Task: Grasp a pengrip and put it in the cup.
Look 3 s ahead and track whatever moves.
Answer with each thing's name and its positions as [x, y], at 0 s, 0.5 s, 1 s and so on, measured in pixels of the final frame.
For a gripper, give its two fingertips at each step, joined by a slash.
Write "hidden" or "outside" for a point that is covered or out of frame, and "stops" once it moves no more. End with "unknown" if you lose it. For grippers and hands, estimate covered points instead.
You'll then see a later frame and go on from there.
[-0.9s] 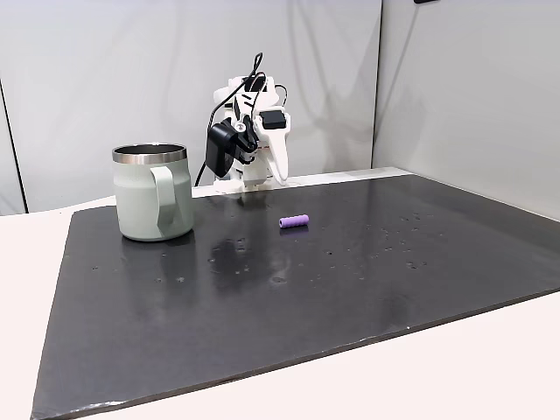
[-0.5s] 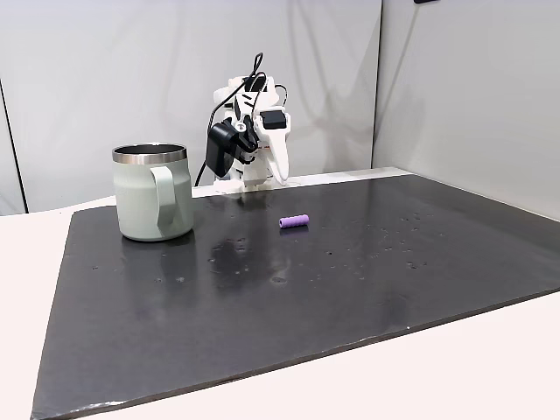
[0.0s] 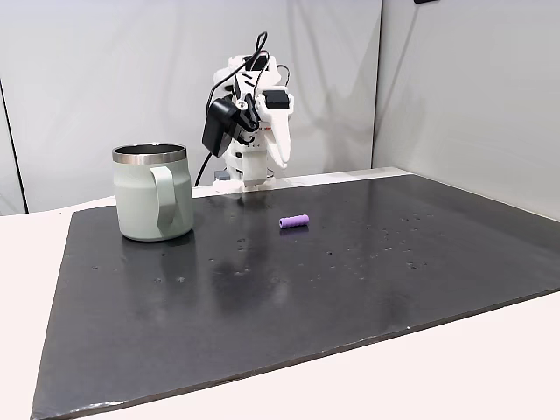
purple pen grip: [294, 221] [294, 221] [294, 221] [293, 221] [278, 148] [209, 102] [172, 120]
white robot gripper: [286, 162]/[283, 167] [294, 186]/[284, 190] [295, 226]/[286, 221] [290, 228]/[288, 223] [272, 152]/[271, 149] [200, 104]/[202, 103] [161, 121]/[165, 120]

